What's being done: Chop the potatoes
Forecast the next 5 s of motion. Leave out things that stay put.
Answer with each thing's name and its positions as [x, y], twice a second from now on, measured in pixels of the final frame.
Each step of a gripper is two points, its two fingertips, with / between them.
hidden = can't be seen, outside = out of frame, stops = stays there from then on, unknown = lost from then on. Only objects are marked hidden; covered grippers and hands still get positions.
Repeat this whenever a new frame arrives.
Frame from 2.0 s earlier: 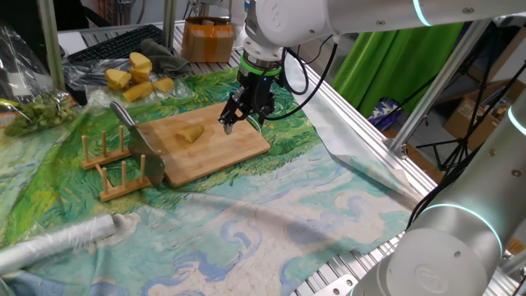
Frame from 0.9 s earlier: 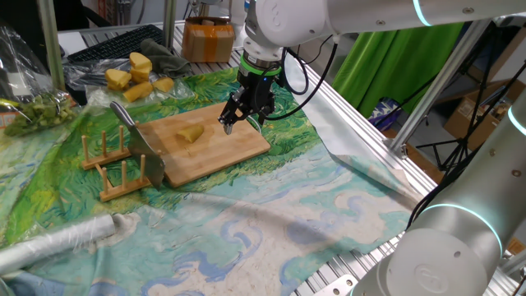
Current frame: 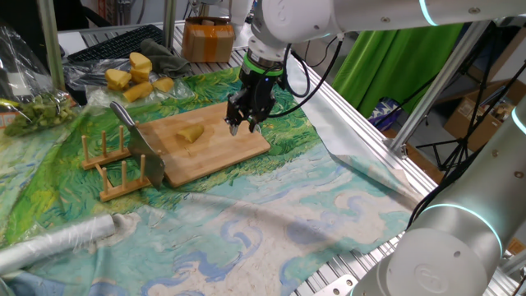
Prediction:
gripper: [232, 134]/[250, 131] [236, 135]/[239, 135] [223, 134]/[223, 134] [202, 128]/[202, 128] [187, 125]/[187, 125] [187, 125]/[187, 125] [187, 125]/[187, 125] [187, 125]/[187, 125] [187, 125]/[187, 125] [187, 125]/[187, 125] [177, 129]/[177, 129]

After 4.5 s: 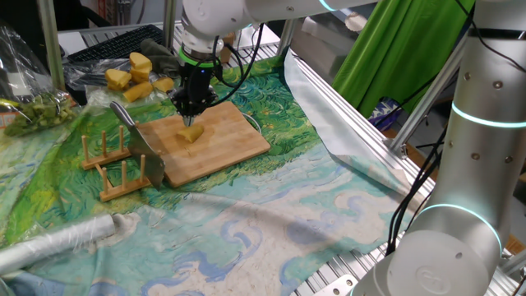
gripper: [187, 125]/[187, 125] [177, 129]/[177, 129] [169, 130]/[169, 130] [164, 128]/[165, 128] [154, 128]/[166, 126] [146, 129]/[161, 128] [142, 132]/[157, 131] [136, 139]/[151, 137] [133, 143]/[149, 142] [136, 147]/[143, 146] [135, 149]/[142, 149]

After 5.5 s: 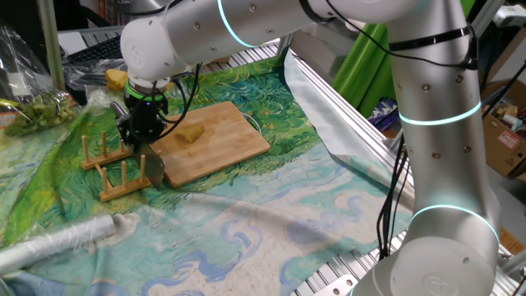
steel cleaver: [141, 150] [141, 150] [141, 150] [141, 150] [141, 146] [143, 134] [148, 121] [158, 105] [169, 97] [177, 95] [184, 95]
gripper: [134, 152]/[141, 152] [133, 153]/[141, 152] [136, 152]/[137, 152] [137, 151]/[137, 151] [137, 146]/[138, 146] [140, 133]/[141, 133] [148, 117]/[148, 117] [156, 104]/[157, 104] [166, 98]/[167, 98] [170, 98]/[171, 98] [176, 99]/[176, 99]

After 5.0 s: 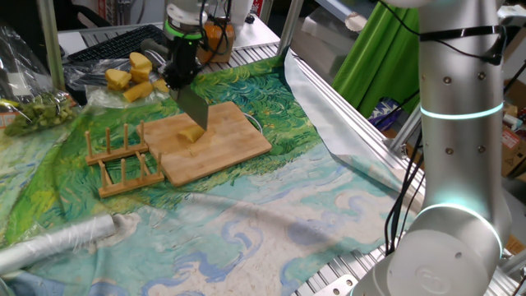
steel cleaver: [184, 95] [179, 106] [178, 113] [176, 123] [174, 127] stops
gripper: [176, 99]/[176, 99] [171, 110]/[171, 109] [166, 121]/[167, 121] [169, 126]/[169, 126] stops

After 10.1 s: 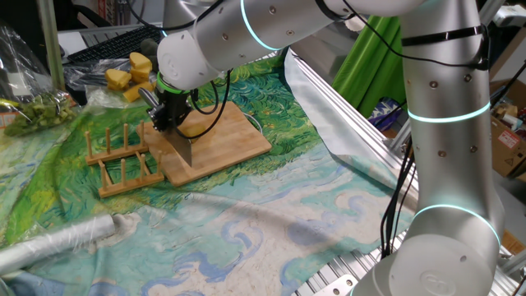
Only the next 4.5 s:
steel cleaver: [170, 133] [170, 133] [170, 133] [170, 131] [170, 129] [170, 127] [173, 119] [178, 111] [182, 107] [182, 107]
gripper: [162, 135]/[168, 133] [164, 135]/[167, 133] [164, 135]/[167, 133] [164, 135]/[167, 133] [164, 135]/[167, 133] [166, 125]/[166, 125] [166, 119]/[167, 119] [172, 113]/[172, 113] [177, 110]/[177, 109] [176, 111]/[176, 111]

